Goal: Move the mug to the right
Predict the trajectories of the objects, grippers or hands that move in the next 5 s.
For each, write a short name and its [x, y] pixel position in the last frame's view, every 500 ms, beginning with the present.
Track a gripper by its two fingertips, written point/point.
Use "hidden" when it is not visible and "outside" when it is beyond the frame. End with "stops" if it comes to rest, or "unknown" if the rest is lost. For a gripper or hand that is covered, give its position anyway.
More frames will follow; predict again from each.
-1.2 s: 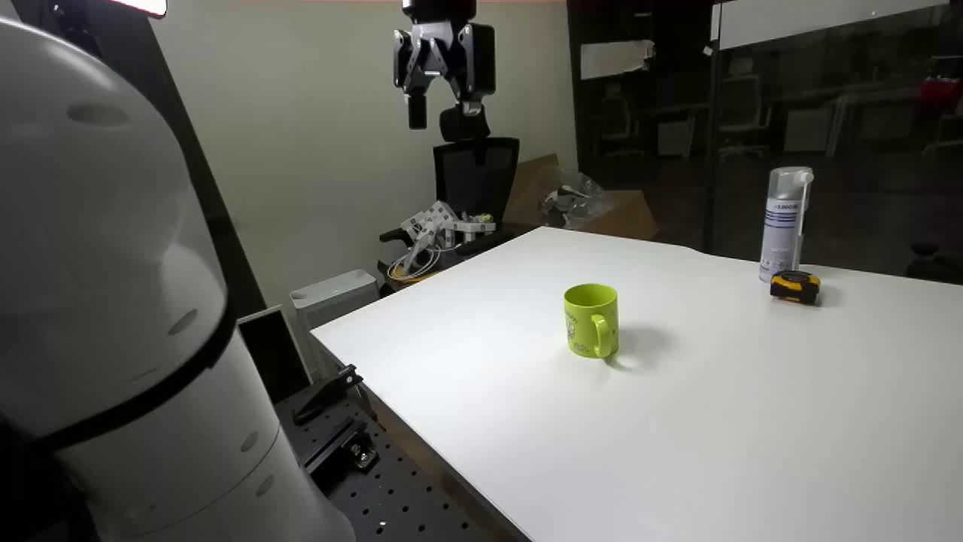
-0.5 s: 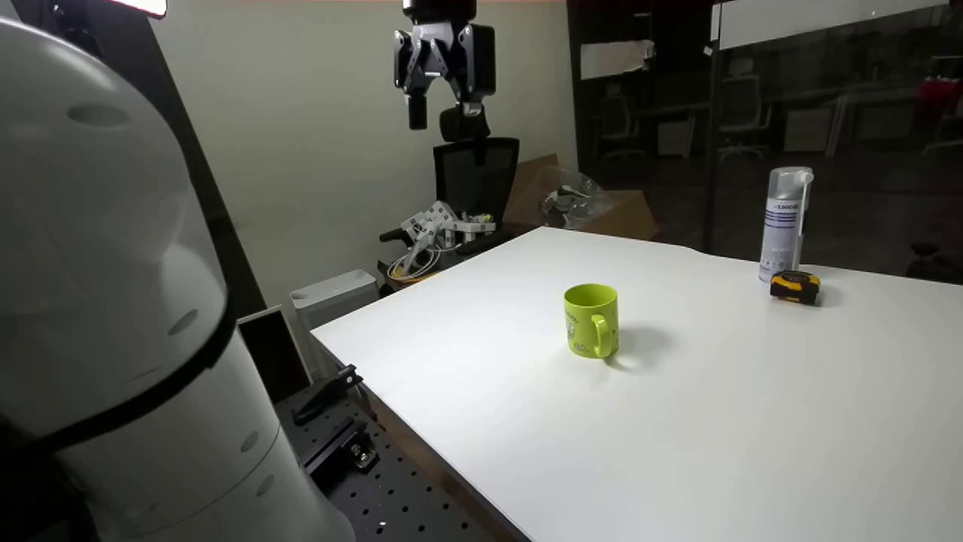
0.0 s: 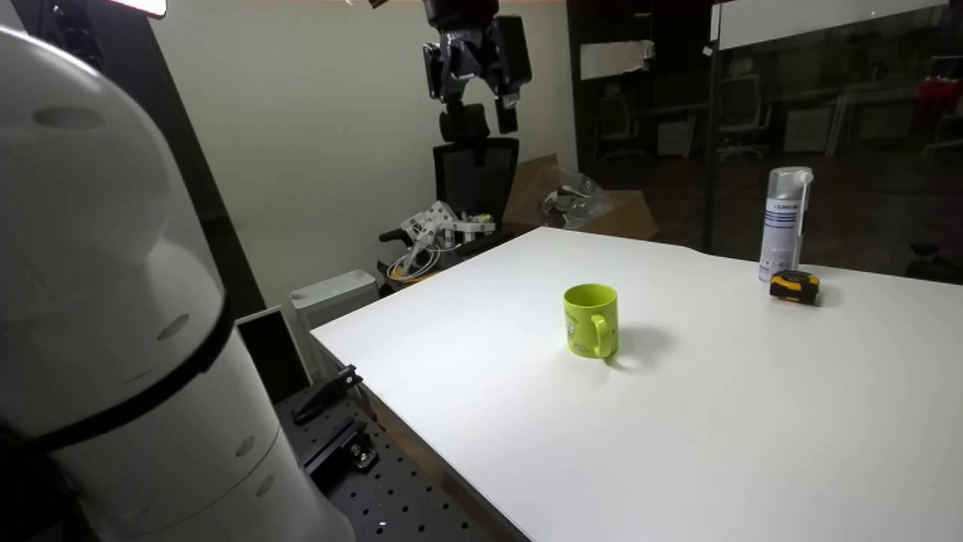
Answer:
gripper: [510, 131]/[464, 133] [586, 197]/[540, 196] [591, 210]/[545, 206] [646, 257]/[590, 244] [649, 288]/[594, 272] [636, 309]/[582, 293] [649, 319]/[595, 305] [654, 315]/[600, 302] [659, 301]/[606, 291] [638, 311]/[601, 300] [624, 310]/[612, 306]

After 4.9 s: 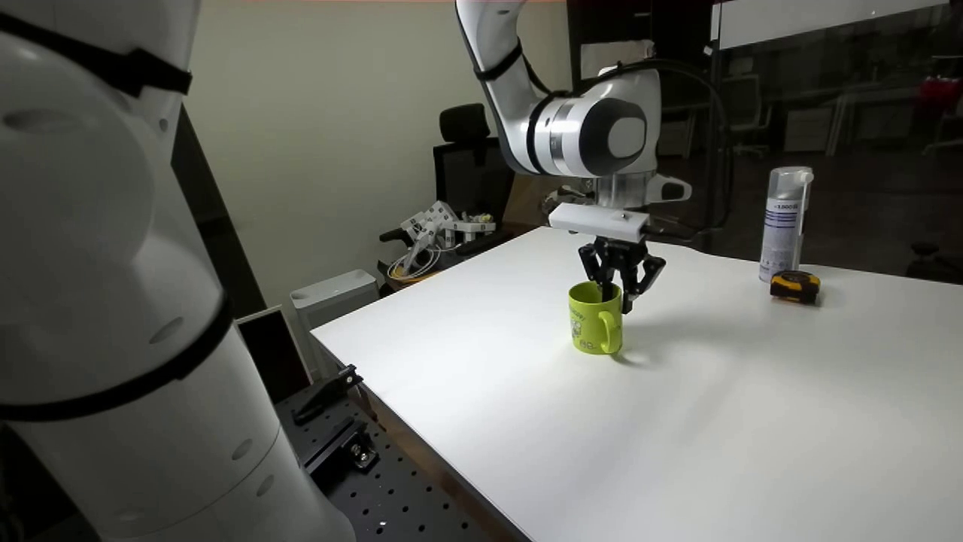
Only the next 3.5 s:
green mug: [596, 318] [594, 311] [600, 310] [637, 315] [673, 322] stops
gripper: [627, 310]/[609, 305] [618, 310]/[614, 309] [620, 310]/[616, 308] [675, 317]/[671, 315] [691, 330]/[688, 326] [692, 329]/[689, 325] [695, 326]/[688, 316] [711, 307]/[691, 280]

